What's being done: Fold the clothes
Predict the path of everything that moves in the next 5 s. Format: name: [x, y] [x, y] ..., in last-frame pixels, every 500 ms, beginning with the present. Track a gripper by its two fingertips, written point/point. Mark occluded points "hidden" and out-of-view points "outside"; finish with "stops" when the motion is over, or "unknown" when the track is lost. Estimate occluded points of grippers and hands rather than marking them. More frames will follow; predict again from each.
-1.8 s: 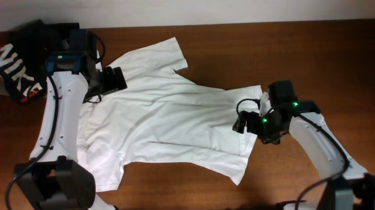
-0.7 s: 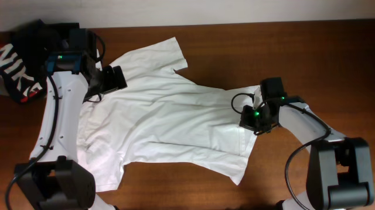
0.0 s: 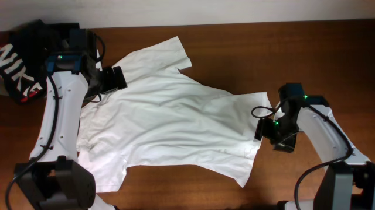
white t-shirt: [161, 119] [161, 119] [161, 119] [161, 119] [161, 119] [167, 120] [172, 120] [175, 121] [178, 122] stops
robot's left gripper: [93, 95]/[121, 85] [93, 96]/[122, 85] [93, 96]/[122, 86] [93, 95]/[122, 85] [93, 93]/[121, 83] [93, 94]/[121, 83] [93, 92]/[121, 82] [89, 97]/[119, 86] [92, 148]/[121, 135] [100, 173]/[124, 158] [111, 173]/[128, 161]
robot's right gripper: [255, 140]/[274, 149] [231, 170]/[243, 172] [235, 174]/[235, 174] [259, 179]/[259, 179] [243, 175]/[243, 175] [246, 173]/[246, 173] [288, 142]/[288, 142] [265, 99]/[289, 114] [273, 111]/[302, 124] [275, 109]/[304, 122] [269, 108]/[297, 121]

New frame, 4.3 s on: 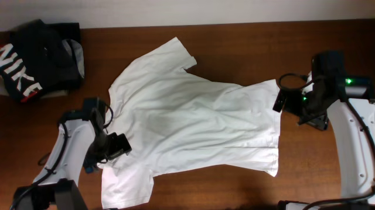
white t-shirt: [179, 122] [179, 122] [179, 122] [180, 121] [181, 119] [186, 115] [189, 102] [193, 97] [191, 98] stops
robot's left gripper: [99, 169]/[126, 154] [106, 178]/[124, 166] [118, 171]/[129, 163] [127, 162]/[127, 162] [129, 154]/[129, 154] [123, 148]/[123, 148] [112, 114]/[112, 114] [134, 79]/[134, 79] [115, 83]/[138, 74] [147, 42]/[169, 46] [144, 48]/[166, 53]
robot's right gripper: [275, 107]/[305, 120] [273, 108]/[302, 121] [269, 107]/[297, 120] [269, 118]/[297, 133] [258, 166]/[270, 177] [266, 170]/[266, 170] [276, 132]/[276, 132] [278, 123]/[278, 123] [270, 102]/[293, 119] [262, 95]/[287, 105] [262, 98]/[287, 108]

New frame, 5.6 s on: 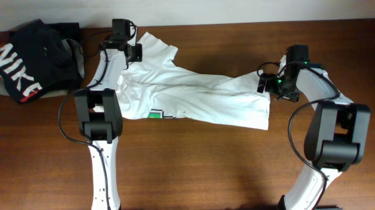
white t-shirt: [179, 92] [178, 92] [178, 95] [176, 104] [169, 115] [168, 117] [167, 119] [164, 119] [152, 118] [168, 118] [161, 115]
robot's left gripper: [134, 53]/[134, 53] [132, 54]/[132, 54] [126, 63]/[126, 63] [104, 82]/[104, 82] [102, 120]/[102, 120] [97, 97]/[103, 96] [128, 120]/[128, 120] [88, 102]/[114, 94] [90, 100]/[116, 91] [96, 99]/[123, 91] [98, 99]/[124, 92]
robot's right gripper: [259, 88]/[282, 95] [249, 74]/[266, 77] [262, 76]/[262, 76] [273, 91]/[273, 91] [274, 107]/[275, 108] [254, 97]/[254, 97] [244, 121]/[244, 121] [258, 106]/[283, 115] [227, 116]/[237, 123] [247, 126]/[247, 126] [221, 107]/[221, 107]

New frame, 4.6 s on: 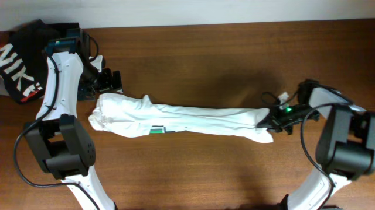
white t-shirt: [172, 118] [159, 115] [151, 114] [151, 113] [152, 113] [153, 113] [153, 113] [153, 113] [153, 113] [153, 113] [158, 112]
robot's left gripper: [96, 99]/[122, 91] [98, 100]/[124, 92] [98, 100]/[124, 92] [98, 101]/[124, 93] [98, 102]/[124, 94] [100, 105]/[125, 98] [100, 106]/[125, 98] [76, 108]/[103, 99] [75, 107]/[97, 96] [100, 124]/[118, 112] [118, 114]/[118, 114]
robot's right gripper: [258, 127]/[258, 127] [205, 105]/[205, 105] [177, 105]/[178, 105] [168, 108]/[180, 110] [168, 118]/[168, 118] [189, 99]/[192, 100] [207, 83]/[222, 90] [283, 104]/[302, 123] stops

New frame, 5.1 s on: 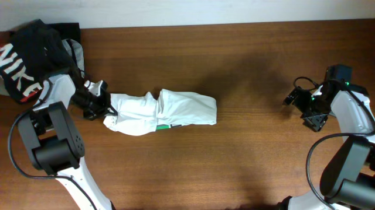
white t-shirt: [159, 112] [145, 108] [152, 106] [145, 109] [143, 111] [158, 114] [172, 118] [174, 120] [175, 120] [178, 120] [183, 119]
robot's left gripper: [117, 114]/[117, 114] [91, 95]/[91, 95] [129, 85]/[129, 85] [136, 89]/[136, 89] [97, 93]/[98, 93] [138, 91]/[139, 91] [172, 110]/[173, 110] [179, 113]/[203, 119] [171, 105]/[193, 112] [183, 108]/[197, 112] [199, 108]/[199, 108]

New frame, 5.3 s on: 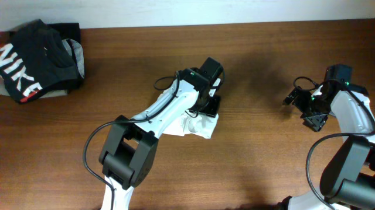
white t-shirt: [186, 119] [186, 119] [186, 119] [192, 119] [195, 117] [197, 112] [198, 111] [198, 111] [198, 111] [203, 109] [167, 82]
robot's left gripper: [204, 109]/[215, 112] [186, 110]/[202, 116] [198, 120]/[205, 123] [207, 111]/[225, 118] [199, 107]/[217, 114] [211, 97]/[228, 104] [207, 74]/[232, 82] [109, 77]/[137, 73] [164, 115]/[183, 111] [181, 107]/[189, 106] [157, 94]/[159, 94]

